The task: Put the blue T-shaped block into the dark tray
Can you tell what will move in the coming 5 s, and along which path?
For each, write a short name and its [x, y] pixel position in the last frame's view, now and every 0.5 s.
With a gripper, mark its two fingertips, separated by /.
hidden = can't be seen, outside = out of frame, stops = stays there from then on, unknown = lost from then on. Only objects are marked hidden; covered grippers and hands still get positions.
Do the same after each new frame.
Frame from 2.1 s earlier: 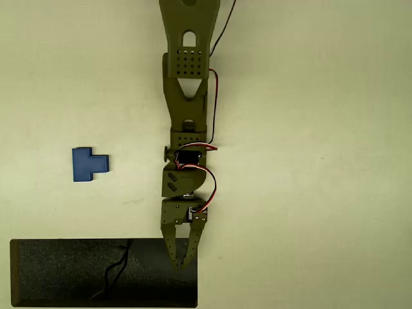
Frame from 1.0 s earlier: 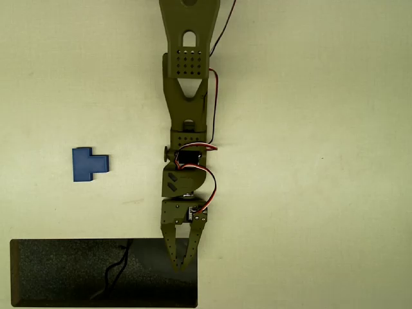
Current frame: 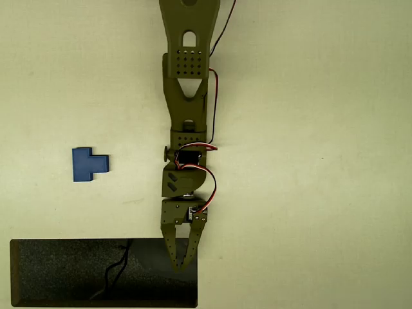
blue T-shaped block: [89, 164] [89, 164] [89, 164] [88, 165] [87, 170] [84, 205] [90, 229] [91, 230] [91, 230] hidden hidden
olive green robot gripper: [176, 270]/[182, 270] [174, 286]/[182, 285] [160, 248]/[166, 248] [127, 155]/[132, 156] [90, 155]/[95, 156] [78, 189]/[84, 191] [86, 210]/[92, 210] [66, 202]/[71, 203] [71, 221]/[75, 221] [143, 266]/[147, 266] [128, 265]/[132, 266]

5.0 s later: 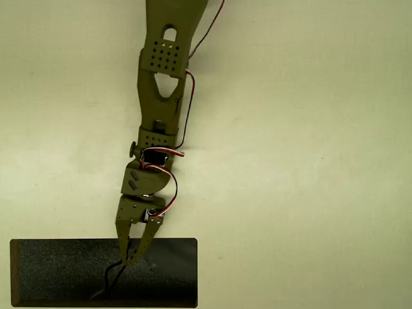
olive green robot gripper: [126, 265]/[130, 265] [159, 271]/[163, 271] stops

